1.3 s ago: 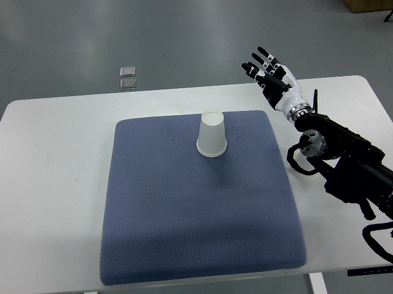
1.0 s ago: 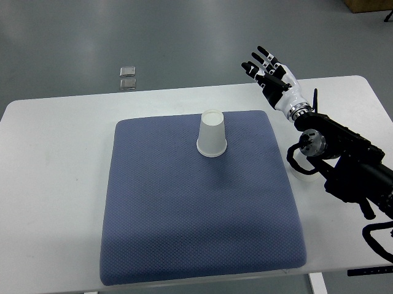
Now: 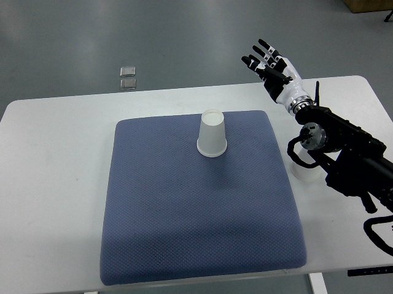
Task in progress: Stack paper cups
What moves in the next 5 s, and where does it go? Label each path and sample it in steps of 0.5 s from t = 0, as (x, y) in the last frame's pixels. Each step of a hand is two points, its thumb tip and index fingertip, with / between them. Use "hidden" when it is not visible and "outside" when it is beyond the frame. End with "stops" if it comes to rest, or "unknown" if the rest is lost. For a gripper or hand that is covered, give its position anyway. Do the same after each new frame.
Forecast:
white paper cup: (309, 159) (309, 159) (309, 159) (309, 159) (309, 159) (309, 159) (309, 159) (307, 157) (304, 141) (289, 112) (259, 91)
five-fingered robot hand: (243, 58)/(260, 40) (257, 45)/(273, 17) (299, 96)/(285, 60) (323, 144)/(288, 112) (325, 163)/(288, 138) (324, 167)/(289, 144) (321, 167)/(291, 148) (314, 163)/(294, 151) (311, 147)/(291, 136) (296, 117)/(276, 107) (266, 96)/(244, 88)

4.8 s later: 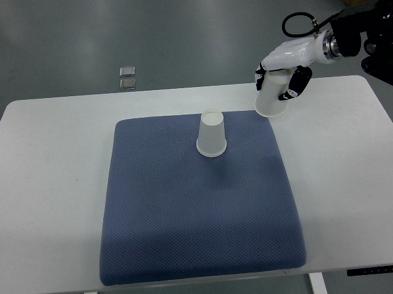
white paper cup: (273, 93) (239, 88) (216, 94) (214, 100) (212, 105) (212, 115) (212, 124) (212, 132) stops
five-fingered robot hand: (280, 98)/(259, 89) (247, 93)/(223, 86) (223, 98)/(200, 91) (221, 104)/(198, 97) (219, 110)/(196, 103) (220, 109)/(192, 94) (221, 107)/(188, 85) (228, 96)/(196, 65) (253, 59)/(244, 22) (270, 42)/(278, 10) (283, 35)/(299, 10)

